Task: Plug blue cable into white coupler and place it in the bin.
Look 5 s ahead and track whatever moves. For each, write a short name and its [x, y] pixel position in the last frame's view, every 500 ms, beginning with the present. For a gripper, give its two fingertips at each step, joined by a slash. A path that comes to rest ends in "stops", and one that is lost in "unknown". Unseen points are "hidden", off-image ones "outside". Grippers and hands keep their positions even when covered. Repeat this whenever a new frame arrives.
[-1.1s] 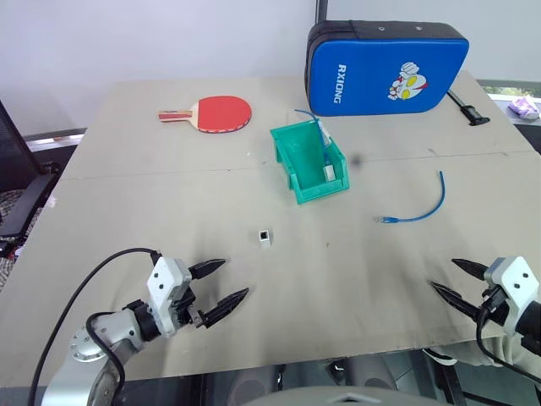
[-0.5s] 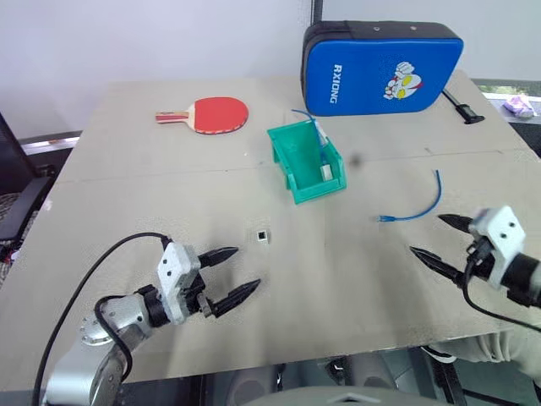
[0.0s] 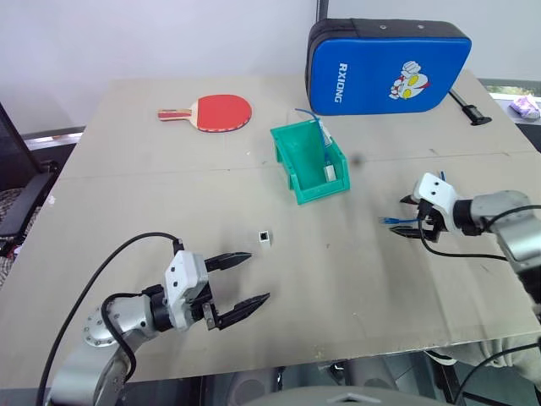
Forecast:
blue network cable: [425, 212] [412, 219] [391, 233] [391, 233] [391, 233] [394, 220] [398, 204] [398, 197] [397, 192] [397, 182] [373, 181]
white coupler: [265, 239] [265, 239] [265, 239] [265, 239] [265, 239] hidden hidden hidden hidden [268, 239] [287, 241]
left gripper: [252, 255]/[270, 293] [260, 244]/[279, 282] [275, 227]/[292, 265] [330, 211]/[341, 248] [335, 224]/[340, 250] [344, 228]/[347, 238] [350, 223]/[353, 229] [353, 222]/[355, 226] [329, 220]/[334, 229] [251, 219]/[263, 241] [278, 228]/[287, 246]
right gripper: [400, 200]/[389, 228] [371, 215]/[367, 236] [339, 226]/[336, 258] [418, 245]/[394, 278] [442, 266]/[410, 295] [416, 246]/[394, 265] [382, 221]/[371, 227] [368, 211]/[362, 213] [363, 209]/[358, 212] [367, 199]/[362, 203] [349, 208]/[345, 214]

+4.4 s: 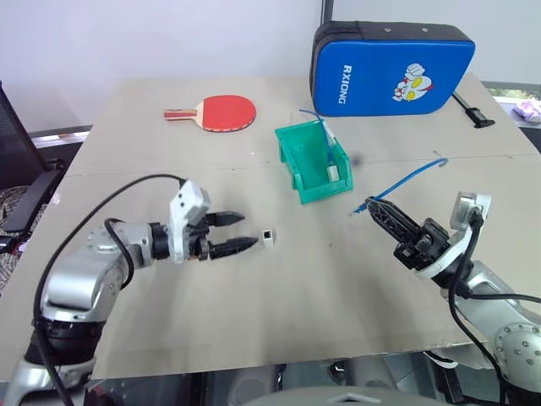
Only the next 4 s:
blue network cable: [402, 182] [378, 181] [354, 180] [336, 181] [326, 183] [324, 186] [347, 148] [327, 129] [330, 144]
white coupler: [265, 239] [284, 241] [303, 243] [317, 246] [317, 247] [316, 248] [324, 214] [318, 175] [325, 179]
left gripper: [245, 217]/[259, 239] [272, 226]/[282, 245] [299, 235]/[305, 251] [320, 244]/[324, 256] [320, 244]/[324, 256] [320, 245]/[323, 258] [269, 223]/[284, 243] [256, 227]/[275, 244] [243, 224]/[263, 240]
right gripper: [370, 197]/[365, 200] [352, 206]/[348, 211] [335, 216]/[331, 222] [320, 224]/[317, 233] [317, 230]/[316, 238] [316, 234]/[315, 243] [330, 192]/[326, 198] [318, 147]/[314, 151] [388, 174]/[364, 207]

